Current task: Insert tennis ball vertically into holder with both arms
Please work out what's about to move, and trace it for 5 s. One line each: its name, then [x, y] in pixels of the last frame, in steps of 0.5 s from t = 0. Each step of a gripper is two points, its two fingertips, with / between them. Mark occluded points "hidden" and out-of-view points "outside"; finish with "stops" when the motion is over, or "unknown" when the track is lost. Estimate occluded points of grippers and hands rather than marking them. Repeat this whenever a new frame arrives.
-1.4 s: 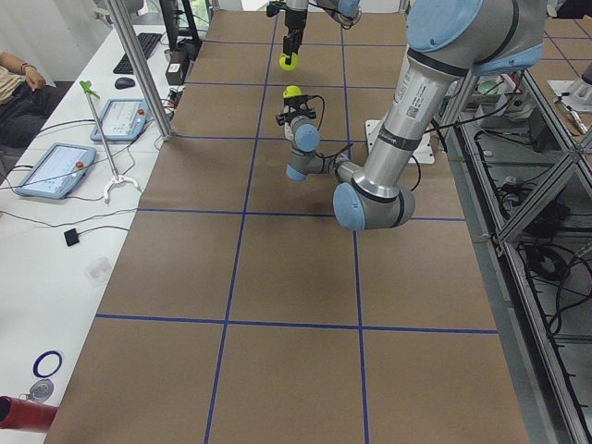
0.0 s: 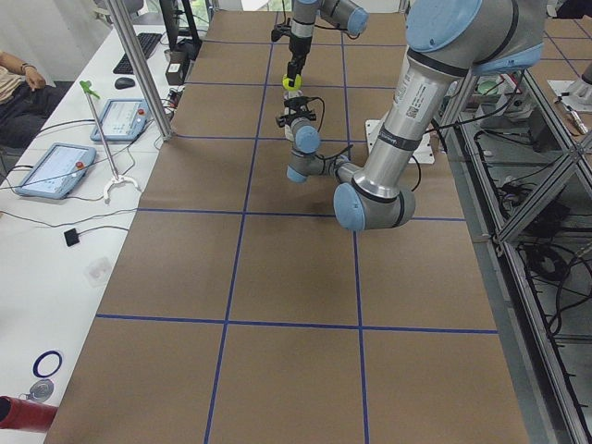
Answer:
yellow tennis ball: [291, 82] [292, 90] [292, 96] hidden hidden hidden hidden hidden hidden hidden hidden
robot's left gripper: [283, 115]/[304, 111] [283, 115]/[304, 111] [283, 114]/[304, 110] [283, 113]/[304, 110] [277, 111]/[298, 107] [256, 125]/[279, 120] [223, 167]/[246, 157] [195, 194]/[218, 180] [176, 218]/[198, 203] [176, 257]/[195, 239] [185, 310]/[207, 288]
robot's right gripper: [291, 87]/[297, 80] [291, 88]/[297, 80] [291, 87]/[298, 77] [291, 87]/[298, 77] [281, 72]/[286, 63] [261, 43]/[263, 33] [247, 27]/[247, 18] [246, 14]/[245, 4] [256, 8]/outside stops

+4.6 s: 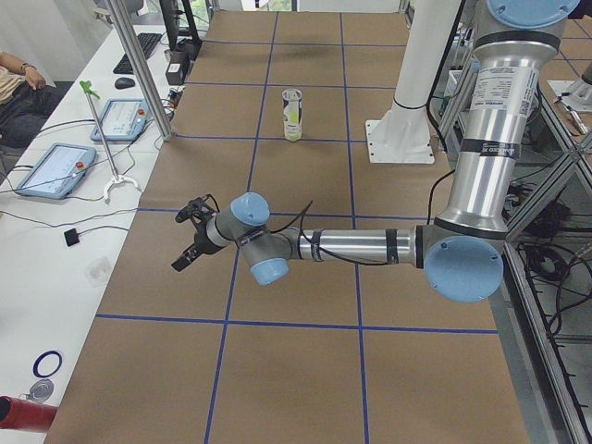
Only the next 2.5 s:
robot's left gripper: [175, 267]/[195, 249] [192, 319]/[212, 294] [222, 333]/[227, 301] [216, 319]/[221, 286] [200, 311]/[211, 279] [200, 312]/[213, 281]

